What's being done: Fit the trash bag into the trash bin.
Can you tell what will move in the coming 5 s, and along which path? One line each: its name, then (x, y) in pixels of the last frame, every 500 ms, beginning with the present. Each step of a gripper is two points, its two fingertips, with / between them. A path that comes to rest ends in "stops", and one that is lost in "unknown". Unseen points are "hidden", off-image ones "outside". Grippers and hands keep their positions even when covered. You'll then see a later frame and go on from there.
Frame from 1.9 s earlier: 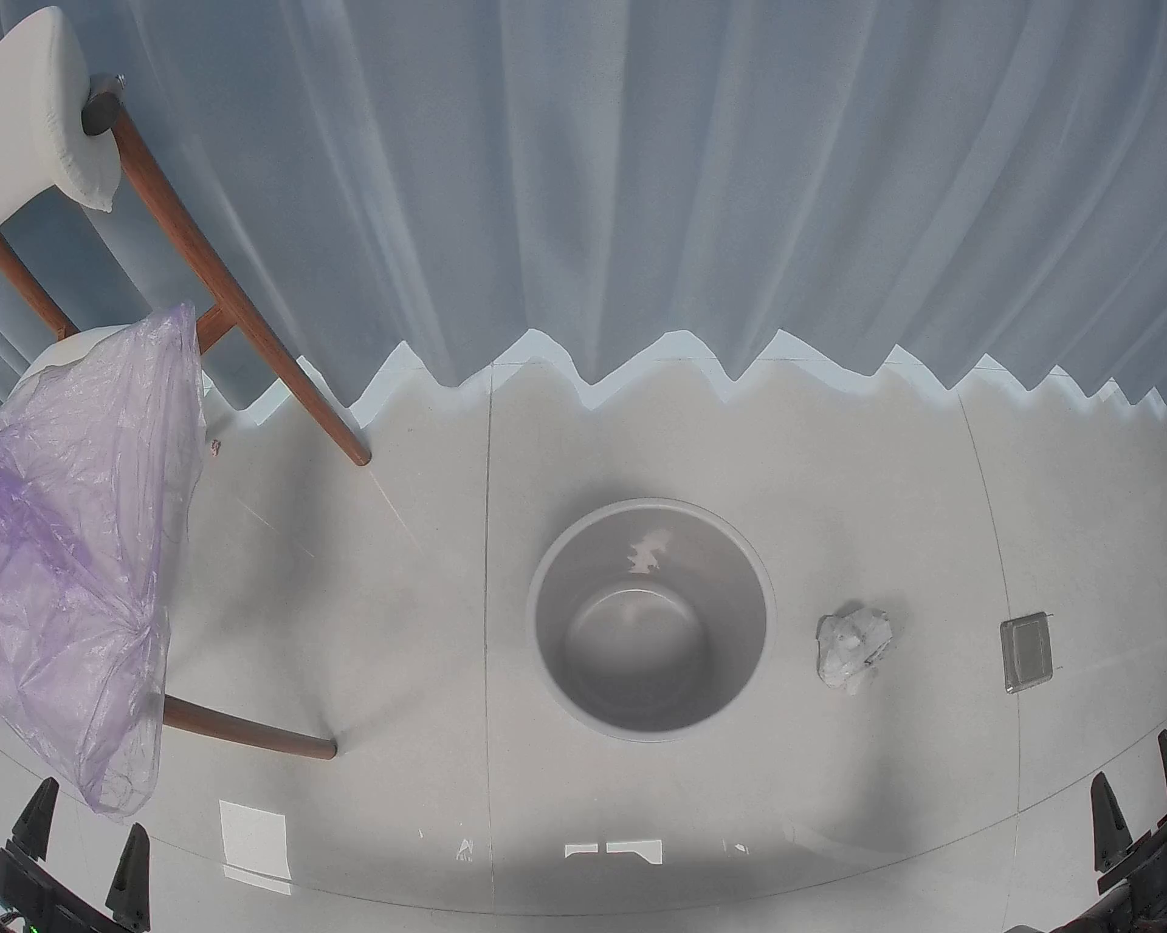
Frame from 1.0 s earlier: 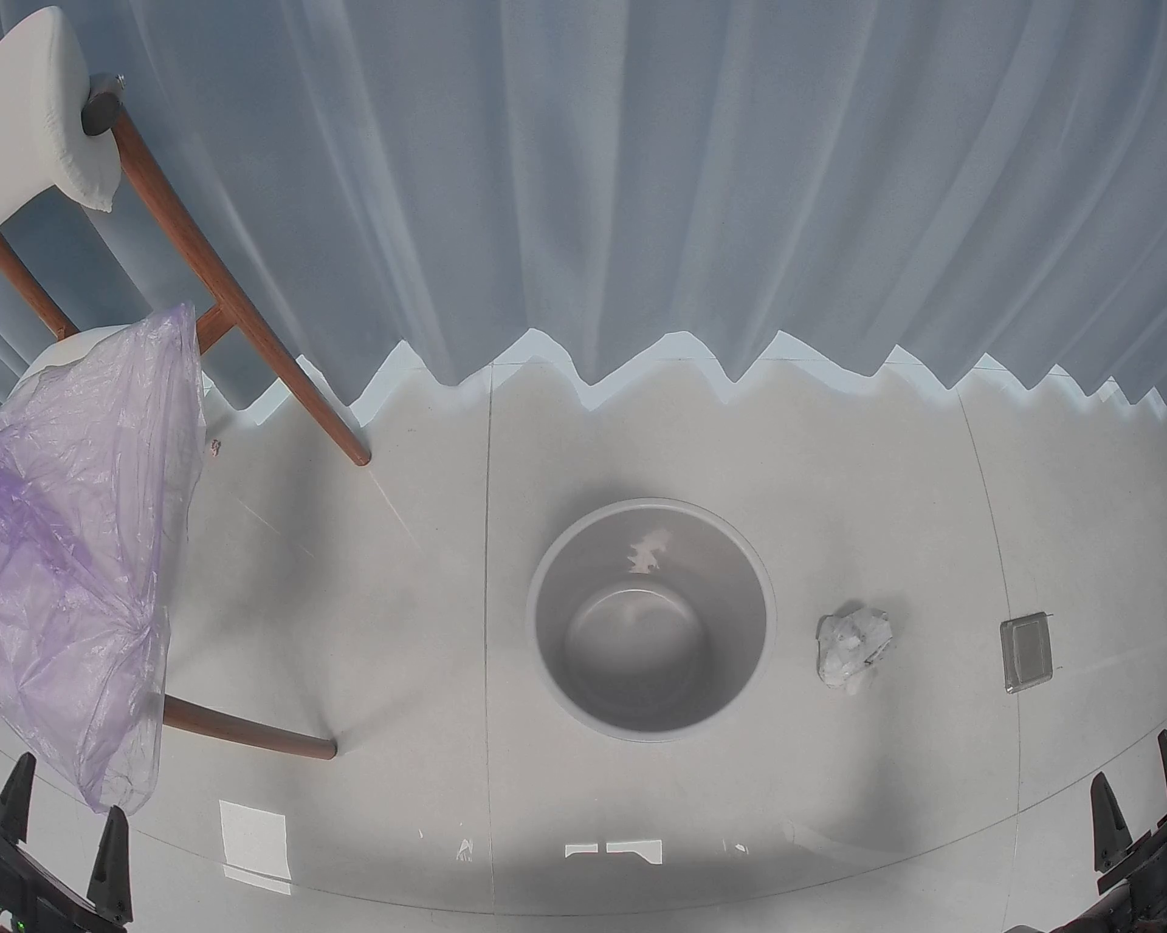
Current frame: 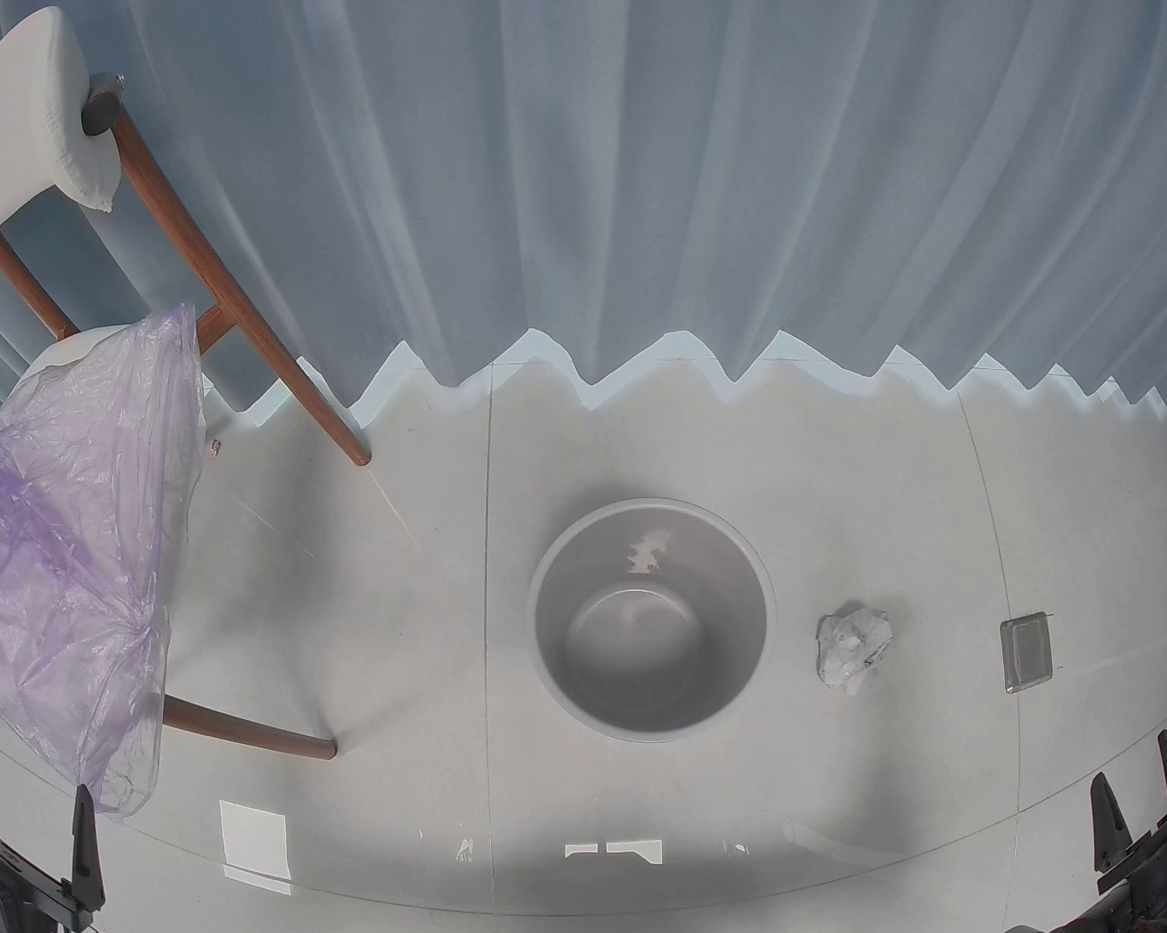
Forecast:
robot's left gripper: outside/(79, 786) outside/(92, 825) outside/(32, 722) outside/(87, 728) (47, 549)/(139, 714) (97, 450)/(204, 600) (113, 467)/(252, 550) (102, 476)/(212, 553) (91, 471)/(187, 543) (112, 481)/(200, 565) (124, 479)/(190, 548)

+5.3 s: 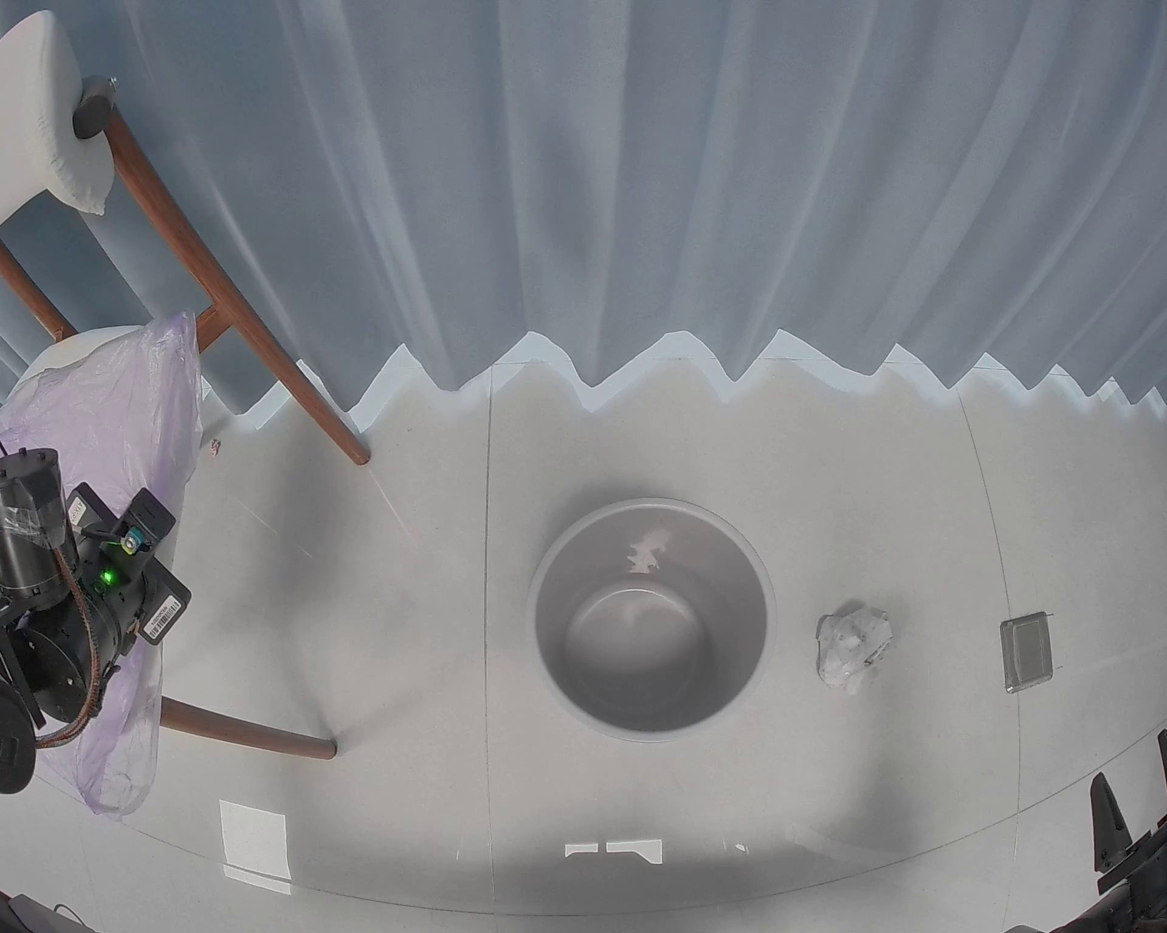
purple plastic trash bag: (88, 550) (90, 551) (119, 554) (151, 553) (192, 544) (259, 510) (331, 471) (408, 474) (491, 534) (542, 565) (549, 583)
robot's left gripper: (148, 515)/(153, 520) (131, 510)/(136, 513) (177, 475)/(182, 475) (181, 422)/(182, 417) (213, 374)/(211, 368) (324, 277)/(321, 268) (394, 248)/(392, 238) (405, 309)/(403, 300) (481, 348)/(482, 342) (543, 450)/(545, 446) (565, 483)/(568, 479)

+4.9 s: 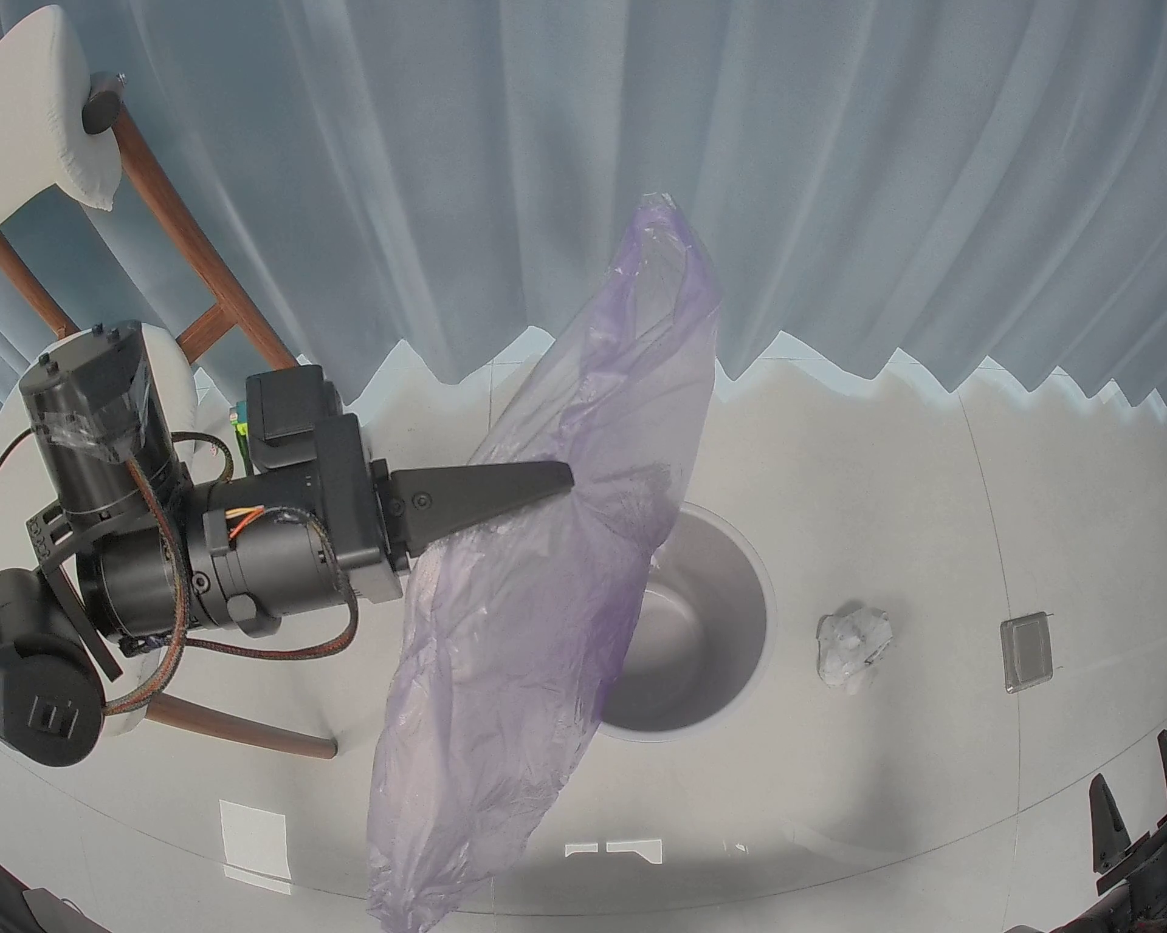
purple plastic trash bag: (545, 579) (565, 596) (582, 608) (600, 614) (615, 617) (629, 619) (642, 621) (658, 632) (669, 636) (673, 640) (681, 644)
robot's left gripper: (561, 478)/(564, 474) (604, 510)/(607, 507) (637, 520)/(640, 517) (649, 522)/(653, 519) (656, 523)/(659, 521) (660, 532)/(663, 530) (665, 535)/(668, 533) (673, 548)/(677, 547) (675, 562)/(679, 560) (679, 570)/(683, 568) (687, 571)/(691, 570)

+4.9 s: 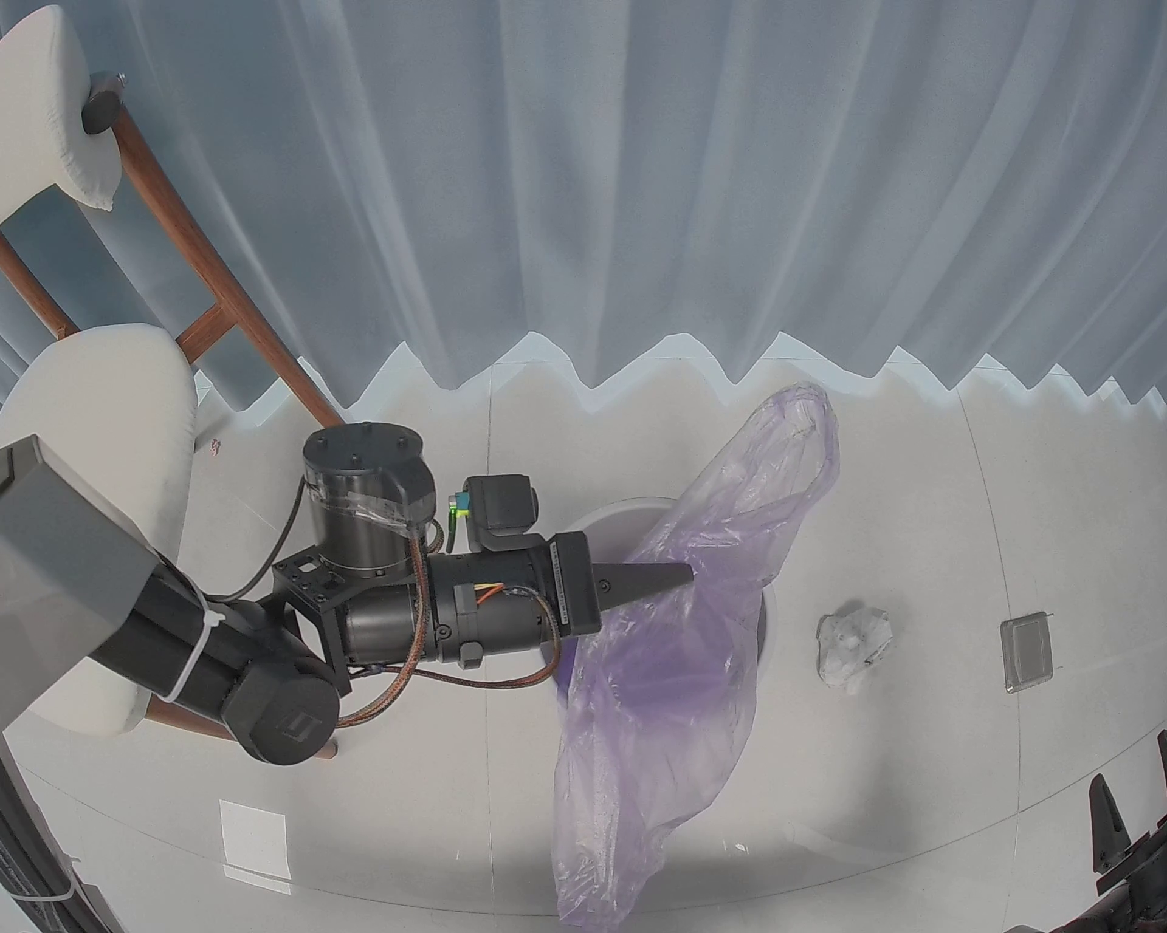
purple plastic trash bag: (680, 643) (684, 646) (686, 648) (689, 652) (691, 657) (696, 661) (680, 646) (665, 664) (669, 660) (674, 668) (678, 676)
robot's left gripper: (683, 574)/(687, 572) (693, 574)/(697, 572) (695, 577)/(698, 576) (696, 585)/(699, 583) (699, 592)/(703, 591) (706, 598)/(709, 597) (668, 571)/(671, 570) (619, 605)/(623, 606) (636, 594)/(640, 597) (665, 616)/(669, 620) (663, 632)/(667, 636)
robot's right gripper: (1100, 780)/(1161, 740) (1100, 780)/(1161, 740) (1100, 780)/(1161, 740) (1100, 780)/(1161, 740) (1100, 780)/(1161, 740) (1099, 780)/(1161, 740) (1099, 780)/(1161, 740) (1099, 780)/(1160, 740) (1131, 744)/outside (1068, 660)/(1072, 681) (882, 537)/(933, 599)

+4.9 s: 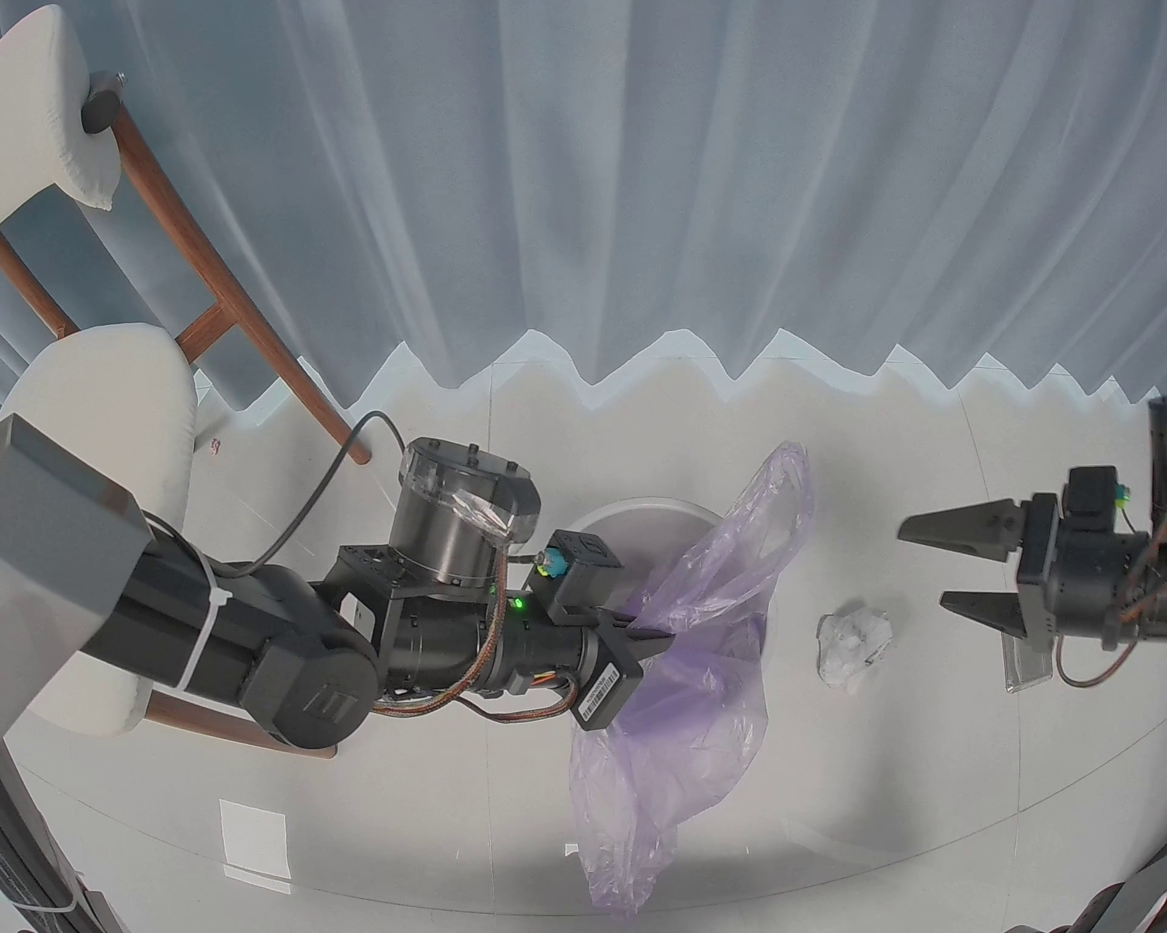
purple plastic trash bag: (678, 676) (678, 677) (678, 678) (681, 687) (689, 683) (700, 676) (706, 668) (692, 645) (673, 618) (659, 596) (661, 589)
robot's left gripper: (665, 632)/(669, 637) (665, 641)/(669, 646) (662, 636)/(667, 640) (671, 651)/(675, 656) (603, 623)/(703, 703) (527, 711)/(620, 797) (609, 747)/(693, 835) (684, 742)/(715, 768) (631, 659)/(637, 660) (579, 551)/(584, 550) (593, 522)/(598, 520)
robot's right gripper: (904, 539)/(946, 606) (785, 539)/(865, 573) (780, 536)/(862, 565) (790, 539)/(807, 544) (804, 529)/(809, 531) (829, 514)/(834, 517) (835, 497)/(839, 500) (833, 489)/(838, 492) (829, 483)/(834, 486) (771, 437)/(775, 440) (757, 459)/(761, 461)

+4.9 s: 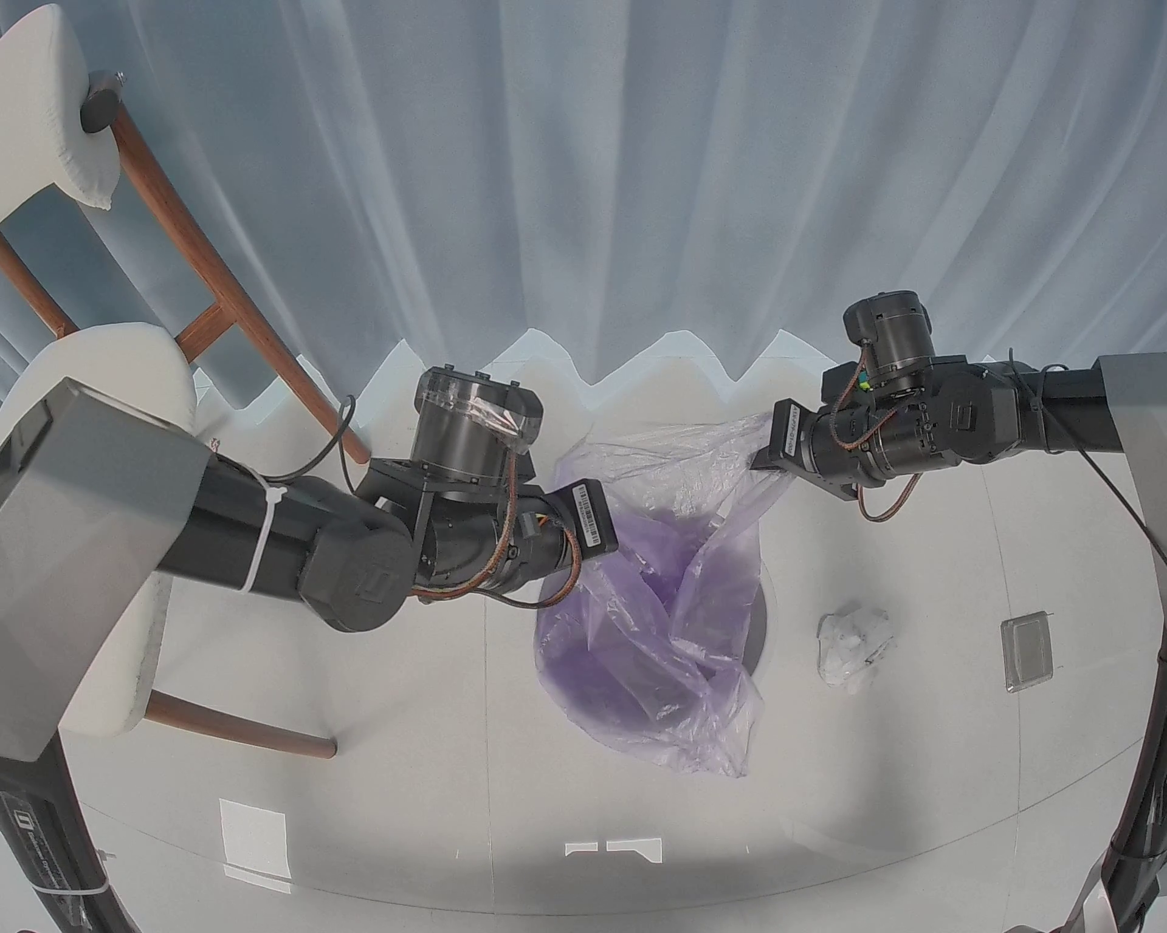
purple plastic trash bag: (660, 594) (665, 569) (670, 549) (675, 549) (675, 541) (674, 543) (673, 552) (677, 552) (682, 552) (689, 554) (697, 558)
robot's left gripper: (603, 532)/(607, 530) (573, 473)/(577, 471) (605, 480)/(609, 477) (608, 475)/(613, 473) (588, 464)/(592, 462) (615, 464)/(620, 462) (626, 459)/(631, 456) (589, 456)/(593, 453) (541, 534)/(546, 532) (566, 524)/(571, 522) (567, 523)/(572, 521)
robot's right gripper: (753, 467)/(757, 469) (768, 415)/(796, 438) (672, 439)/(741, 502) (683, 511)/(754, 545) (803, 535)/(807, 536) (716, 483)/(800, 517) (692, 530)/(741, 540) (783, 496)/(788, 498) (851, 503)/(862, 510) (777, 509)/(854, 547) (825, 555)/(902, 565)

